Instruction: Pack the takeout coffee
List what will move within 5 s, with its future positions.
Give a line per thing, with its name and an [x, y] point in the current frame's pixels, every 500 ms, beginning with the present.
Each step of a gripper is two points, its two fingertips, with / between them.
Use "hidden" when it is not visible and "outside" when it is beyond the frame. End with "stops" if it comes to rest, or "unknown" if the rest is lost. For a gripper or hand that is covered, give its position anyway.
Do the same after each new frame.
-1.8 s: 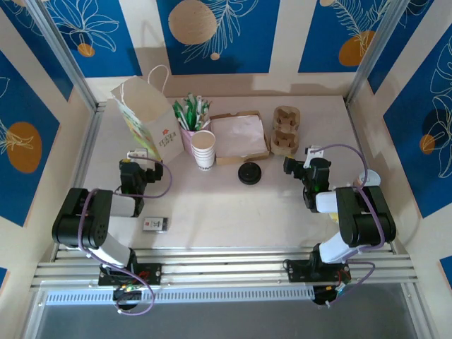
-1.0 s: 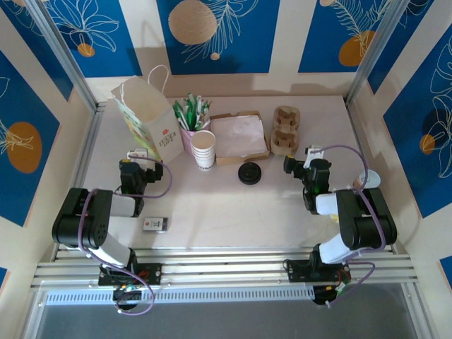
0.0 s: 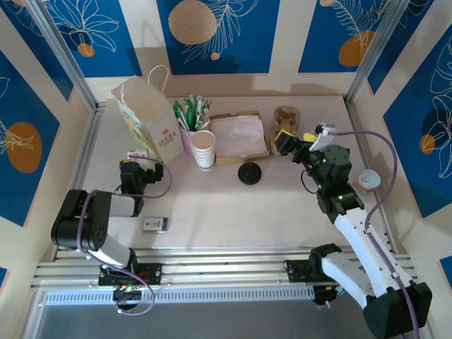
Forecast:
robot's left gripper: [132, 160]/[156, 161] [110, 135]/[136, 127] [142, 144]/[167, 136] [171, 152]/[194, 149] [180, 147]/[200, 143] [186, 144]/[200, 142] [189, 143]/[198, 142] [191, 143]/[194, 143] stops
robot's right gripper: [282, 131]/[304, 135] [275, 141]/[298, 143] [262, 146]/[286, 145] [247, 159]/[273, 150] [244, 168]/[269, 155] [247, 169]/[273, 155] [247, 169]/[273, 155] [246, 169]/[272, 155] [243, 171]/[269, 157] [237, 176]/[261, 160] [235, 178]/[259, 162]

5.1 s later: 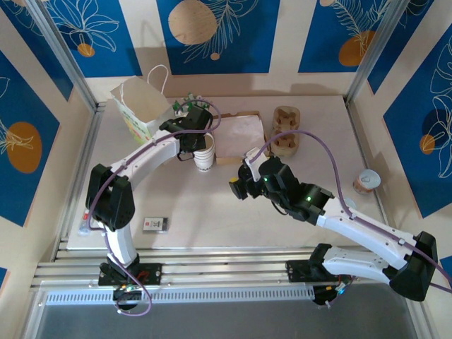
robot's right gripper: [235, 179]/[258, 162] [234, 180]/[257, 163] [232, 182]/[255, 165] [231, 184]/[254, 166] [230, 186]/[252, 167] [218, 187]/[238, 168] [206, 183]/[224, 165] [202, 175]/[221, 157] [203, 170]/[222, 153] [198, 173]/[216, 155] [196, 169]/[214, 151]

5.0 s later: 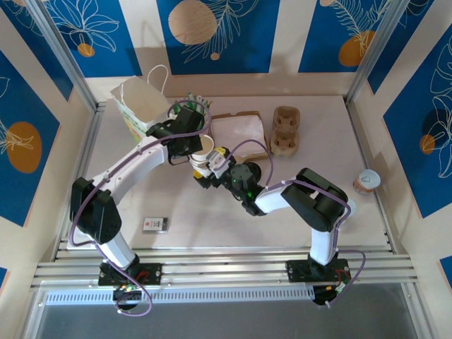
single white paper cup: [202, 150] [200, 138] [191, 130] [202, 156] [213, 187] [223, 198] [229, 204] stops
robot's left gripper: [190, 146]/[190, 146] [187, 134]/[187, 134] [176, 126]/[176, 126] [186, 142]/[186, 142] [202, 178]/[202, 178] [217, 195]/[217, 195] [218, 195]/[221, 196] [192, 166]/[217, 171] [147, 157]/[177, 168] [139, 161]/[170, 169] [140, 161]/[170, 170]
robot's right gripper: [196, 169]/[214, 151] [197, 170]/[214, 151] [198, 168]/[216, 150] [214, 164]/[236, 145] [261, 159]/[287, 149] [264, 158]/[288, 159] [252, 174]/[275, 175] [240, 173]/[263, 171] stops

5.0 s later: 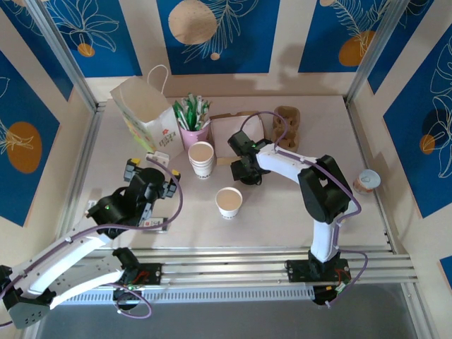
black plastic lid: [249, 172] [249, 172] [249, 172] [245, 171] [233, 171] [225, 173] stops

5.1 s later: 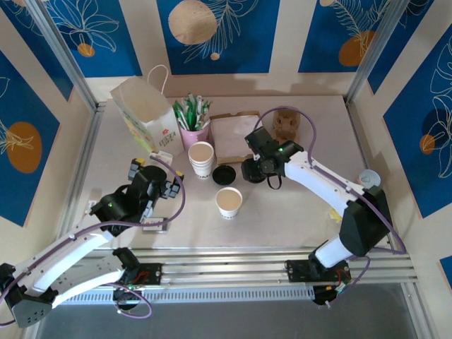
black plastic lid: [255, 172] [245, 184] [234, 196] [229, 200] stops
robot's left gripper: [145, 162]/[174, 172] [146, 162]/[175, 172] [145, 162]/[175, 172] [145, 162]/[174, 172] [146, 162]/[175, 172] [167, 166]/[193, 178] [185, 191]/[208, 190] [191, 200]/[212, 195] [194, 197]/[213, 190] [199, 198]/[215, 192] [195, 198]/[213, 192]
robot's right gripper: [248, 172]/[264, 169] [236, 186]/[251, 179] [226, 202]/[240, 193] [224, 202]/[239, 193] stops

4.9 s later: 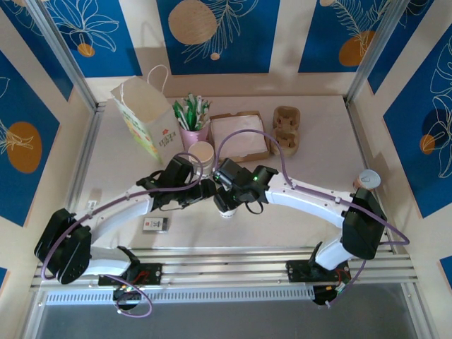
robot's left gripper: [199, 199]/[214, 193] [190, 185]/[211, 180] [185, 200]/[205, 196] [188, 206]/[207, 199] [197, 207]/[211, 196] [198, 213]/[209, 202] [201, 208]/[211, 195] [205, 209]/[213, 196] [205, 207]/[211, 194] [205, 208]/[212, 196] [206, 205]/[210, 198]

